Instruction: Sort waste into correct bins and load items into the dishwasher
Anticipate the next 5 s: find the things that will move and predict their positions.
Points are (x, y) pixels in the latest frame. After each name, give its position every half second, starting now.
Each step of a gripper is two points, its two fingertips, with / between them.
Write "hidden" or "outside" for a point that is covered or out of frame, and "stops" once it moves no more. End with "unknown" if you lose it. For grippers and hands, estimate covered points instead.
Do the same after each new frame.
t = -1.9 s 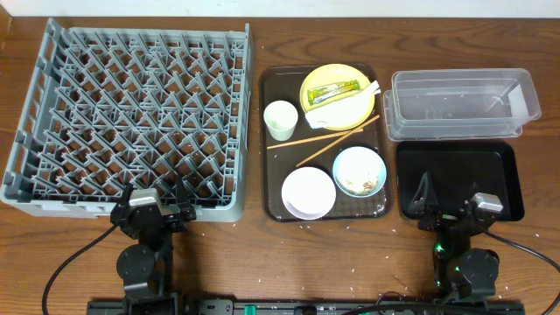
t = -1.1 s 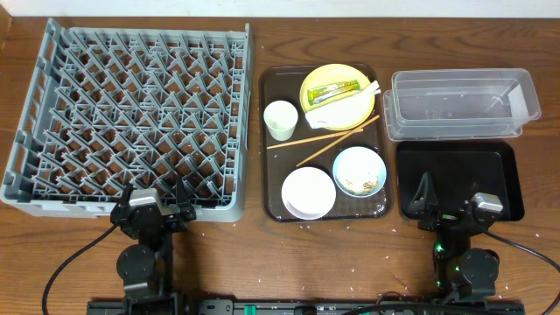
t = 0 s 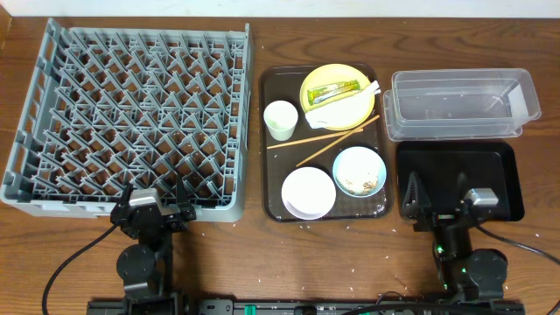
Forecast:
green-yellow snack wrapper: (333, 91) (333, 91) (333, 91) (333, 91) (333, 91) (371, 84) (408, 77) (459, 82) (449, 90) (440, 97) (436, 100)
white paper napkin: (342, 108) (342, 108) (342, 108) (342, 108) (342, 108) (376, 102) (410, 95) (456, 101) (450, 109) (444, 117) (442, 121)
robot's right gripper: (414, 173)/(458, 173) (404, 127)/(449, 124) (360, 62)/(399, 66) (331, 62)/(365, 79) (326, 86)/(353, 108) (337, 97)/(337, 98) (378, 67)/(378, 67) (468, 93)/(468, 93) (436, 68)/(467, 96) (326, 136)/(351, 134) (330, 167)/(343, 165)

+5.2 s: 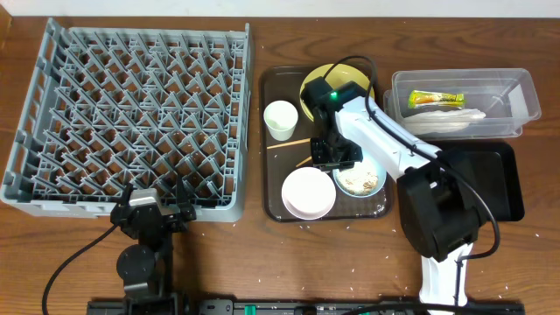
light blue bowl: (359, 171) (365, 171) (379, 166) (401, 162) (434, 166) (461, 163) (470, 152) (477, 153) (472, 169) (430, 171) (376, 167)
rice and food scraps: (359, 176) (364, 175) (379, 169) (403, 168) (437, 182) (457, 195) stops
robot's right gripper: (329, 171)/(339, 170) (340, 175)/(341, 175) (334, 171)/(334, 171) (395, 153)/(395, 153) (433, 159)/(433, 159) (467, 159)/(467, 159) (483, 147)/(483, 147) (490, 148)/(490, 148) (481, 159)/(481, 159) (435, 156)/(435, 156) (350, 167)/(350, 167)

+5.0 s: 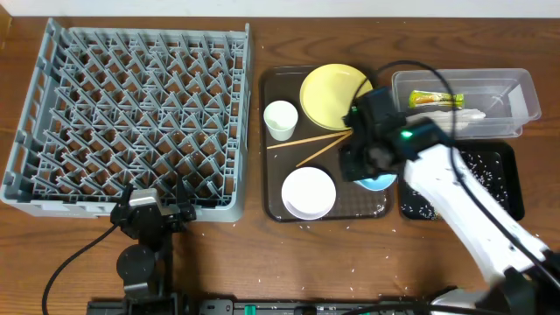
white cup: (281, 120) (281, 120) (281, 120) (281, 120) (281, 119) (286, 110) (301, 84) (291, 88) (271, 102) (251, 112) (241, 117)
robot's left gripper: (132, 184)/(179, 178) (132, 184)/(179, 178) (132, 184)/(179, 178) (132, 184)/(179, 178) (132, 184)/(179, 178) (139, 180)/(183, 174) (195, 131)/(225, 130) (224, 153)/(233, 125) (226, 140)/(232, 112) (230, 128)/(232, 104) (236, 131)/(239, 108)
robot's right gripper: (349, 167)/(349, 167) (344, 177)/(344, 177) (328, 149)/(344, 147) (285, 112)/(309, 113) (287, 116)/(294, 116) (303, 113)/(303, 113) (307, 91)/(307, 91) (298, 91)/(298, 91) (271, 109)/(271, 109) (252, 115)/(252, 115) (241, 112)/(241, 112)

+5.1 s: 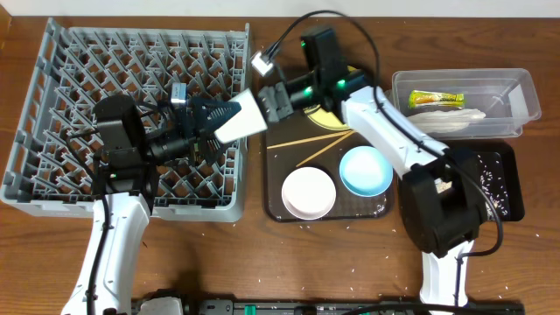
white cup: (240, 117) (236, 129) (237, 125) (223, 122) (210, 128) (212, 158) (213, 173) hidden hidden hidden hidden
robot's left gripper: (236, 131)/(239, 108) (238, 129)/(239, 113) (238, 127)/(240, 114) (220, 129)/(227, 112) (190, 127)/(215, 112) (196, 164)/(223, 154) (198, 175)/(224, 166) (190, 179)/(230, 166) (221, 159)/(262, 151) (263, 165)/(296, 171) (278, 187)/(290, 190)
robot's right gripper: (236, 120)/(236, 120) (231, 130)/(231, 130) (238, 122)/(238, 123) (285, 81)/(297, 87) (291, 93)/(319, 95) (304, 100)/(334, 98) (304, 101)/(336, 98) (305, 101)/(336, 98) (312, 100)/(343, 97) (380, 64)/(418, 65) (389, 64)/(428, 67)

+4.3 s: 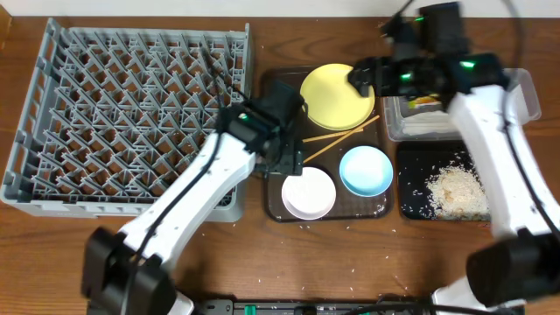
pale pink bowl: (308, 192) (307, 191) (307, 190) (300, 179) (290, 173) (286, 171) (289, 172) (297, 178) (306, 181) (310, 168) (306, 158)
robot's left gripper: (255, 162)/(294, 165) (274, 179)/(295, 185) (285, 188)/(286, 189) (281, 166)/(283, 166) (265, 136)/(285, 141) (265, 150)/(290, 159) (269, 149)/(292, 161) (278, 166)/(291, 173) (288, 177)/(290, 178) (288, 166)/(289, 167) (286, 152)/(287, 153)
robot's right gripper: (350, 77)/(386, 76) (389, 64)/(427, 67) stops

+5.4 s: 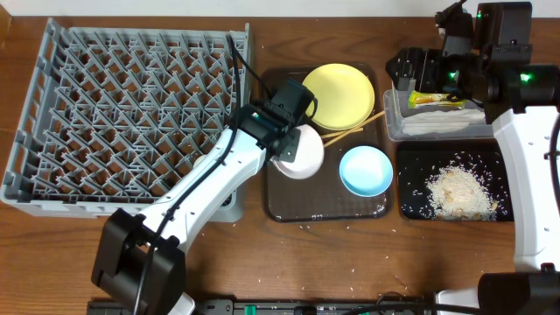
pale pink bowl: (297, 152) (243, 125) (188, 97) (154, 81) (148, 82) (143, 84) (143, 84) (143, 84) (143, 84) (145, 81) (157, 65)
robot's left gripper: (274, 142)/(275, 142) (241, 97)/(242, 97) (191, 46)/(192, 46) (179, 44)/(180, 44) (176, 46)/(200, 52) (114, 58)/(142, 48) (106, 88)/(134, 70) (113, 102)/(134, 79) (124, 107)/(135, 93) (129, 101)/(130, 100) (132, 84)/(133, 83)

